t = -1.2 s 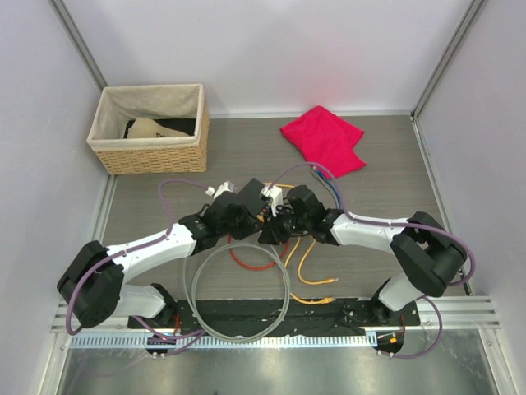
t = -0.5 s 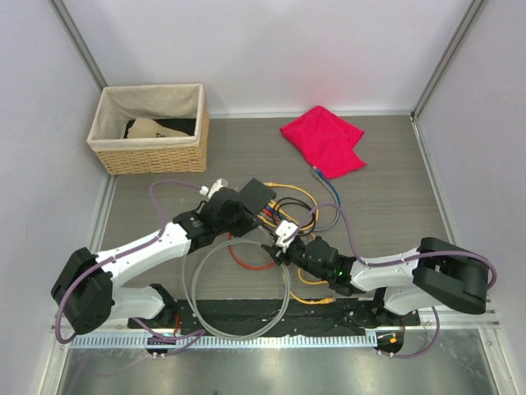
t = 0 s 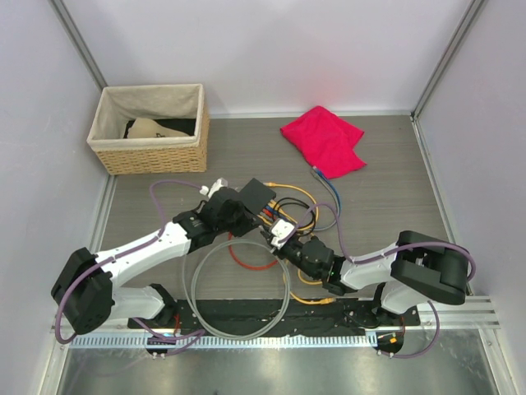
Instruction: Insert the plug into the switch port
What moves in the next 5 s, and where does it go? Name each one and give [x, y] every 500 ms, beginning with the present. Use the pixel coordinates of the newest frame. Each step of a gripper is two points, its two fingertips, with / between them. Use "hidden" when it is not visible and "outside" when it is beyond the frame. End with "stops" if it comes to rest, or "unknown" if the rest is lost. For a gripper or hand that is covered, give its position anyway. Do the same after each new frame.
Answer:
robot's left gripper: [261, 222]/[261, 221] [251, 223]/[259, 216] [227, 207]/[248, 200] [223, 204]/[246, 201] [225, 205]/[245, 203] [226, 205]/[245, 204] [228, 205]/[246, 204] [232, 205]/[249, 204] stops
robot's right gripper: [262, 229]/[264, 227] [258, 230]/[259, 230] [260, 237]/[260, 237] [260, 232]/[260, 232] [260, 228]/[260, 228] [258, 228]/[258, 228] [258, 227]/[258, 227] stops

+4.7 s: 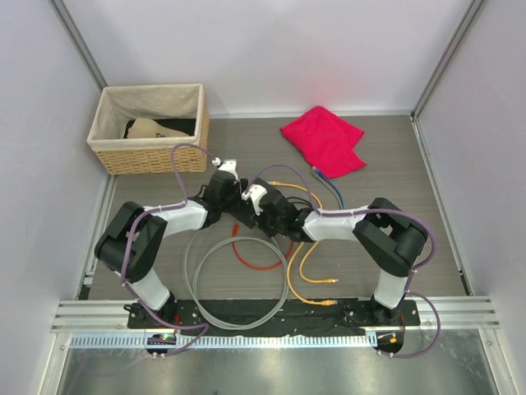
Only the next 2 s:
robot's left gripper: [236, 204]/[253, 204] [233, 200]/[252, 199] [208, 187]/[235, 181] [142, 187]/[173, 174] [109, 219]/[139, 204]
robot's right gripper: [260, 225]/[260, 225] [256, 223]/[263, 217] [281, 190]/[304, 181] [365, 169]/[397, 175] [380, 181]/[413, 189]

